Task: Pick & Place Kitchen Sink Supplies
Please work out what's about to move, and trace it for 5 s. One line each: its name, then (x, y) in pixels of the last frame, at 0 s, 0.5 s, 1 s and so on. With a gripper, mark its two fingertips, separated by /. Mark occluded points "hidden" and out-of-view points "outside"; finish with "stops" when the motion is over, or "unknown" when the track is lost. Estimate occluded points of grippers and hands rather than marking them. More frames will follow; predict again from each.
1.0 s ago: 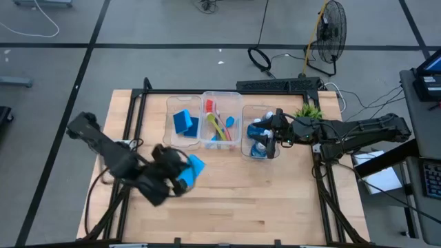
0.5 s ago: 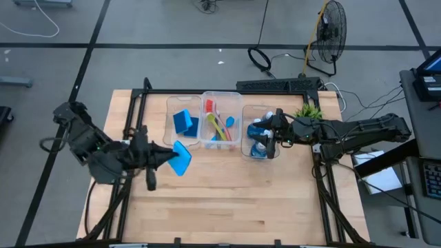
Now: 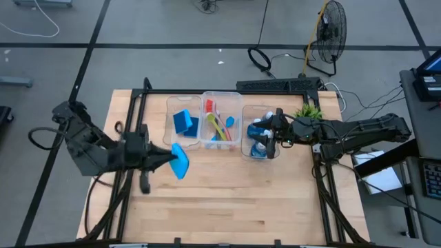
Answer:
blue sponge: (178, 161) (178, 129) (177, 103) (180, 101) (184, 118) (183, 121) stops
robot's left gripper: (179, 154)/(179, 154) (177, 129)/(177, 129) (166, 99)/(166, 99) (173, 96)/(173, 96) (181, 115)/(181, 115) (180, 118)/(180, 118) (179, 117)/(182, 118) (177, 112)/(185, 114) (167, 107)/(168, 114) (151, 110)/(150, 121) (131, 112)/(130, 124)
robot's right gripper: (250, 134)/(253, 125) (250, 134)/(253, 125) (250, 134)/(253, 125) (250, 134)/(253, 125) (250, 134)/(253, 125) (250, 133)/(253, 124) (250, 133)/(253, 124) (250, 133)/(253, 124) (250, 133)/(253, 124) (264, 128)/(267, 119) (275, 125)/(278, 116)

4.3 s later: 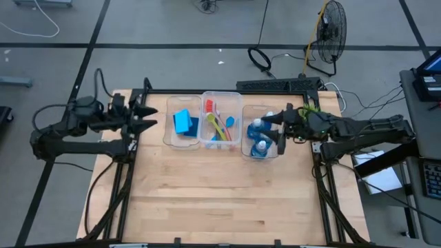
robot's left gripper: (160, 110)/(158, 120) (141, 111)/(139, 123) (124, 115)/(122, 129) (148, 122)/(146, 135) (167, 129)/(166, 140) (168, 130)/(169, 141) (171, 133)/(172, 143) stops
robot's right gripper: (257, 129)/(260, 119) (270, 128)/(273, 118) (279, 126)/(282, 118) (281, 130)/(283, 123) (279, 133)/(281, 126) (276, 136)/(277, 129) (274, 143)/(275, 136) (274, 142)/(275, 135) (274, 149)/(274, 141) stops

